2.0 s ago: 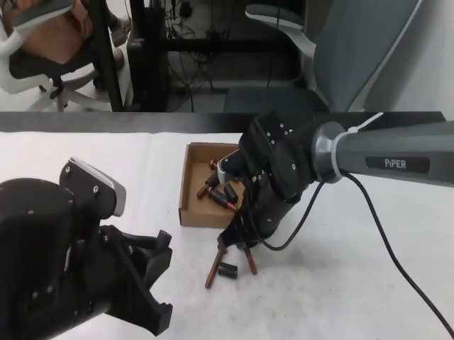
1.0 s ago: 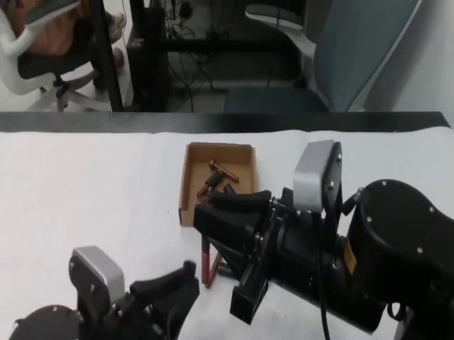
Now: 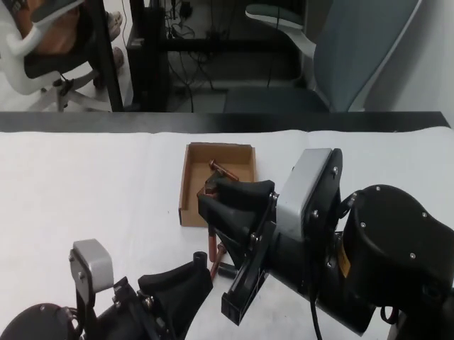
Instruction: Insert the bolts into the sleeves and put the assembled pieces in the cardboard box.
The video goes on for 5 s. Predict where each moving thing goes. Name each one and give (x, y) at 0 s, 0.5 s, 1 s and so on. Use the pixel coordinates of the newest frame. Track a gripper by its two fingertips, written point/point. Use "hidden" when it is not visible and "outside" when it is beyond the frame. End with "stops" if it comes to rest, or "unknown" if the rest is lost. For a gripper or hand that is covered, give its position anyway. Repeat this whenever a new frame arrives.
copper-colored bolt: (211, 223) (209, 222) (208, 221) (205, 211) (204, 208) (204, 210) (198, 225) (199, 244) (201, 175) hidden hidden
black sleeve: (200, 264) (203, 267) (206, 271) (204, 269) (198, 258) (199, 257) (196, 246) (198, 235) (201, 167) hidden hidden
left gripper: (195, 264)/(207, 273) (198, 267)/(209, 276) (200, 271)/(212, 279) (198, 268)/(210, 278) (193, 255)/(205, 267) (194, 254)/(206, 266) (192, 244)/(204, 255) (193, 230)/(204, 242) (196, 162)/(207, 172) (199, 124)/(213, 137) (200, 107)/(222, 126)
right gripper: (218, 185)/(201, 200) (216, 184)/(200, 199) (214, 182)/(198, 198) (213, 173)/(197, 188) (212, 169)/(196, 184) (213, 169)/(196, 185) (202, 191)/(188, 208) (217, 214)/(187, 252) (230, 249)/(216, 274) (235, 263)/(228, 281) (235, 263)/(229, 278)

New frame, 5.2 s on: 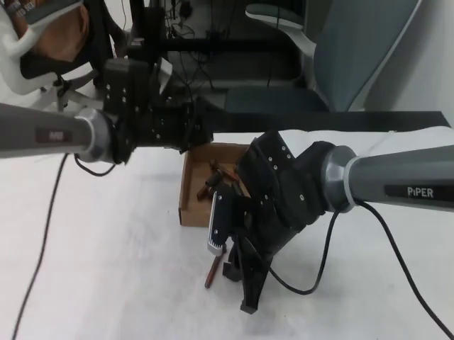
copper-colored bolt: (216, 265) (216, 265) (216, 265) (216, 265) (215, 265) (211, 261) (207, 248) (199, 227) (201, 223) (205, 233) (210, 240)
black sleeve: (232, 271) (237, 280) (244, 285) (268, 261) (292, 213) (288, 219) (265, 272) (246, 281) (231, 272) (223, 277) (220, 278)
left gripper: (201, 100)/(226, 122) (202, 124)/(224, 149) (204, 154)/(221, 180) (212, 215)/(218, 232) (209, 253)/(227, 257) (209, 246)/(220, 251) (202, 219)/(215, 229) (187, 189)/(202, 200) (188, 184)/(203, 196) (194, 190)/(209, 204) (198, 195)/(213, 210)
right gripper: (235, 263)/(230, 276) (241, 272)/(237, 287) (250, 278)/(245, 294) (276, 259)/(268, 273) (300, 214)/(289, 229) (295, 220)/(285, 235) (273, 273)/(262, 289) (253, 282)/(242, 300) (238, 273)/(226, 290) (231, 278)/(219, 296) (228, 279)/(217, 296)

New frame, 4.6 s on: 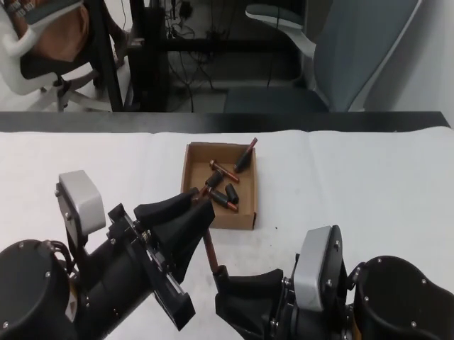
copper-colored bolt: (206, 236) (211, 241) (217, 267) (236, 230) (250, 182) (236, 168) (238, 188) stops
black sleeve: (222, 279) (220, 278) (216, 265) (233, 219) (247, 170) (233, 159) (233, 183) stops
black sleeve: (231, 193) (231, 193) (231, 193) (231, 193) (231, 193) (230, 195) (225, 199) stops
left gripper: (195, 191)/(210, 205) (199, 195)/(214, 211) (206, 221)/(229, 250) (177, 212)/(192, 233) (129, 202)/(135, 212) (61, 226)/(68, 234) (45, 246)/(52, 254) (27, 247)/(34, 255) (37, 239)/(44, 248) (53, 266)/(60, 274) (69, 292)/(75, 300)
right gripper: (230, 280)/(219, 297) (227, 278)/(216, 296) (225, 263)/(214, 282) (240, 215)/(229, 231) (253, 165)/(242, 178) (237, 152)/(230, 165) (229, 158)/(221, 176) outside outside outside (423, 285)/(416, 293)

